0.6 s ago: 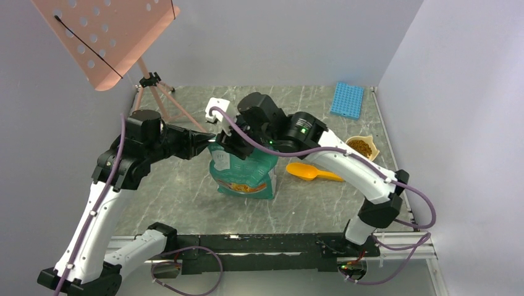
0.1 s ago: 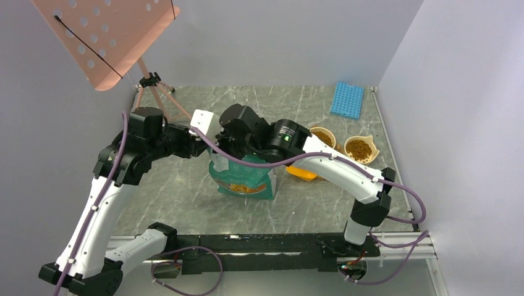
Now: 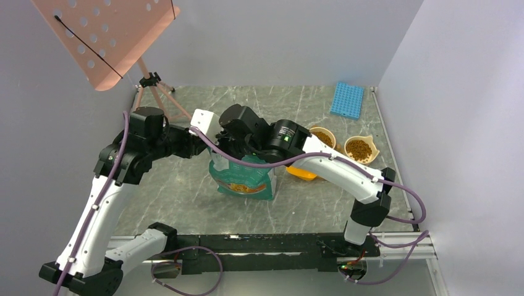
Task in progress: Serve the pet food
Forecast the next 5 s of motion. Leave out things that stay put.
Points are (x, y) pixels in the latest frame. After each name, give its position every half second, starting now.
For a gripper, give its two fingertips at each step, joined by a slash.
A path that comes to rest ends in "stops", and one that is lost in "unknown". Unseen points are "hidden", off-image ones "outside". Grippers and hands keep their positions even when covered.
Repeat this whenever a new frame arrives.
robot's left gripper: (214, 139)/(214, 135) (213, 141)/(214, 136) (218, 137)/(218, 137) (215, 141)/(215, 141) (214, 145)/(214, 134) (225, 147)/(226, 133) (217, 140)/(217, 138) (217, 138)/(217, 138) (217, 140)/(218, 138) (218, 141)/(218, 141) (215, 143)/(215, 143)
robot's right gripper: (223, 145)/(223, 145) (233, 145)/(233, 145) (243, 144)/(245, 140) (253, 146)/(253, 146) (261, 146)/(261, 146) (259, 147)/(259, 146) (235, 151)/(238, 143) (228, 147)/(229, 143) (228, 142)/(228, 142) (227, 145)/(227, 145) (236, 146)/(236, 146)

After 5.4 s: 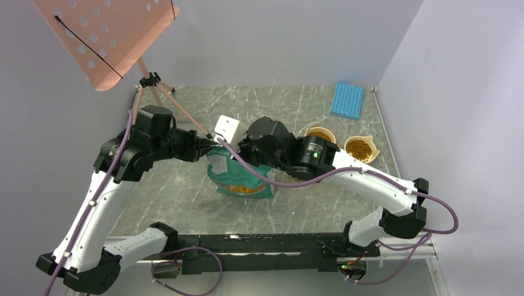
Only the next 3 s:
robot's left gripper: (216, 143)/(216, 143) (216, 143)/(216, 143) (216, 143)/(216, 143) (216, 143)/(216, 143) (213, 141)/(213, 140) (206, 136)/(206, 136) (206, 144)/(206, 122)
robot's right gripper: (240, 146)/(240, 146) (249, 148)/(250, 145) (258, 147)/(258, 147) (264, 146)/(264, 146) (268, 147)/(269, 145) (273, 152)/(283, 135) (282, 143)/(306, 119)

